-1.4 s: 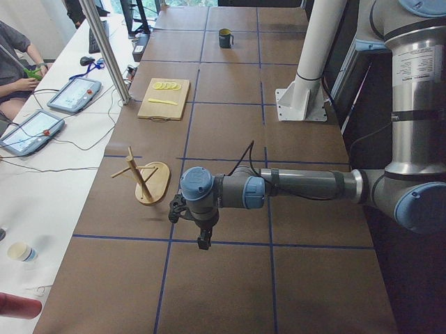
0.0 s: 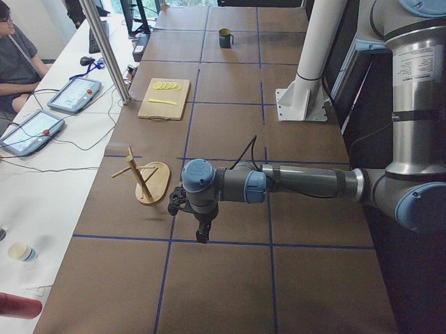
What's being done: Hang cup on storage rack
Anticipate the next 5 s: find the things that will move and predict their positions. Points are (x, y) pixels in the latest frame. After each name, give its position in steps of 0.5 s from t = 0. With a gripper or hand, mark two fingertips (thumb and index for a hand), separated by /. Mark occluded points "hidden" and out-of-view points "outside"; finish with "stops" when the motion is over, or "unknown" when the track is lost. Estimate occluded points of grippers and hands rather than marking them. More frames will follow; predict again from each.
dark teal mug: (225, 38) (225, 38) (225, 38) (225, 38) (225, 38) (225, 38) (225, 39) (223, 39) (216, 41) (215, 50) (217, 65)
robot's right gripper: (223, 6)/(219, 2) (223, 17)/(217, 11) (224, 23)/(218, 18) (226, 27)/(220, 22) (225, 30)/(219, 25) (225, 34)/(219, 30) (223, 34)/(221, 32) (220, 31)/(220, 31) (213, 32)/(213, 32) (210, 41)/(210, 41) (217, 60)/(217, 60)

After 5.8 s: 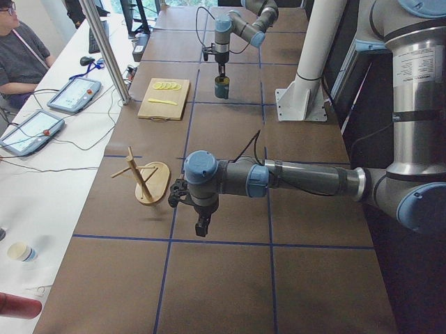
dark teal mug: (222, 88) (222, 91) (223, 95) stops
robot's left gripper: (205, 232)/(212, 209) (205, 232)/(212, 209) (204, 231)/(212, 207) (205, 231)/(213, 208) (208, 231)/(216, 208) (197, 223)/(206, 201) (192, 212)/(203, 190) (181, 183)/(198, 168) (185, 157)/(205, 148) (195, 134)/(215, 129) (206, 114)/(223, 109)
robot's right gripper: (221, 82)/(221, 82) (222, 87)/(222, 87) (223, 89)/(223, 88) (219, 84)/(219, 76) (205, 63)/(204, 55) (198, 36)/(195, 29) (209, 20)/(205, 13) (226, 4)/outside outside stops

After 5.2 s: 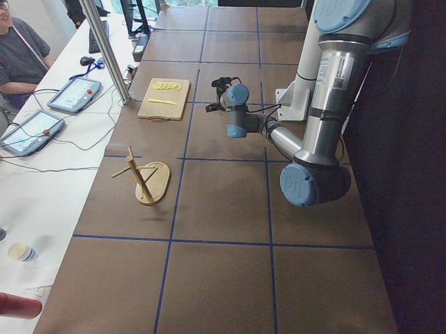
dark teal mug: (224, 97) (224, 97) (224, 97) (224, 96) (223, 96) (216, 93) (201, 88) (187, 84) (166, 92) (142, 105) (129, 117)
human hand on the left: outside outside outside (23, 44)/(27, 49) (10, 32)/(14, 36) (5, 26)/(10, 29) (9, 27)/(14, 28) (13, 27)/(19, 26) (12, 28)/(19, 27) (10, 30)/(17, 28) (8, 31)/(15, 29)
robot's left gripper: (213, 108)/(229, 103) (219, 103)/(234, 99) (222, 105)/(236, 101) (222, 104)/(235, 101) (225, 104)/(231, 102) (226, 101)/(229, 99) (218, 93)/(220, 90) (203, 84)/(202, 80) (169, 80)/(167, 76) (144, 93)/(141, 91) (135, 111)/(132, 109)

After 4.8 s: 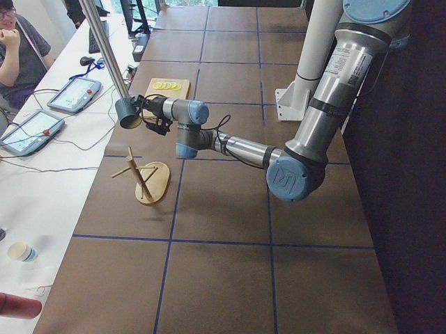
dark teal mug: (129, 113) (129, 123) (129, 133) (129, 144) (131, 150) (132, 153) stops
robot's left gripper: (137, 104)/(133, 102) (137, 117)/(133, 115) (138, 126)/(134, 124) (137, 137)/(133, 135) (140, 144)/(136, 143) (141, 148)/(137, 147) (149, 150)/(134, 144) (162, 153)/(148, 148) (183, 159)/(171, 152) (195, 170)/(192, 151) (193, 192)/(199, 171)

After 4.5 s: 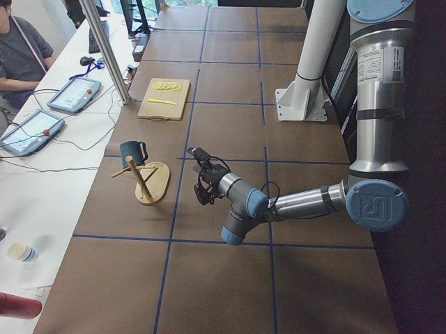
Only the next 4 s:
human hand on the left: outside outside (40, 66)/(46, 70) (34, 68)/(40, 72) (33, 72)/(38, 76) (32, 76)/(37, 81) (33, 80)/(37, 83) (34, 82)/(38, 85) (35, 84)/(38, 87)
robot's left gripper: (195, 169)/(192, 151) (193, 192)/(199, 171) (179, 218)/(191, 200) (157, 234)/(173, 221) (156, 234)/(174, 219) (196, 244)/(200, 218) (206, 246)/(208, 219) (204, 241)/(208, 215) (206, 242)/(210, 216)

